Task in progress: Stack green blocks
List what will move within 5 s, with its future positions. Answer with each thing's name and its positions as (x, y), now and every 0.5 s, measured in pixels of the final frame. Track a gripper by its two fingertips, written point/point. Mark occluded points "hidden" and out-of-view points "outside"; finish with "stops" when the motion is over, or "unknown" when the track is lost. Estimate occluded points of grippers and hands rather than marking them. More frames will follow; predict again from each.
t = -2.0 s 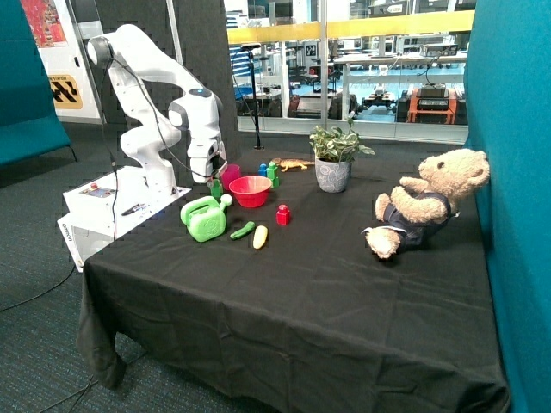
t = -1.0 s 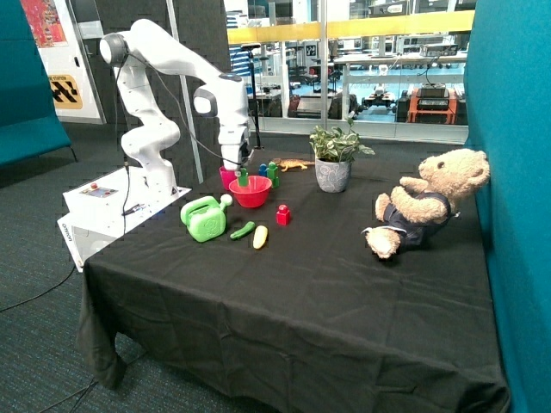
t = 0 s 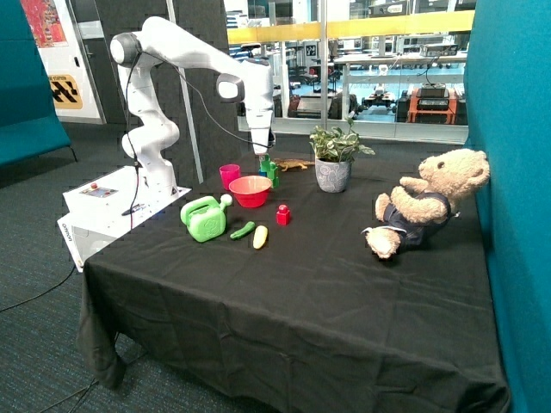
small green block: (265, 163) (271, 161) (274, 159) (277, 157) (278, 155) (280, 154) (278, 152) (275, 152) (272, 153) stops
gripper: (263, 160)/(263, 157) (268, 157)/(268, 154) (272, 156)/(272, 153) (276, 153)/(275, 151) (278, 151)/(277, 149) (279, 150)/(278, 148) (278, 149)/(277, 147) (274, 148)/(273, 146) (271, 150)/(269, 148) stops

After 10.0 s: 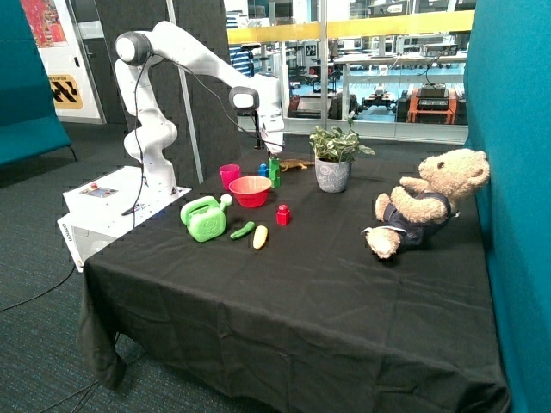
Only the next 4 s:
gripper: (274, 159)/(272, 157) (274, 160)/(272, 157) (274, 162)/(272, 159) (274, 162)/(272, 159) (275, 162)/(273, 158) (278, 158)/(273, 151) (278, 151)/(274, 145) (275, 149)/(273, 142) (271, 146)/(272, 139)

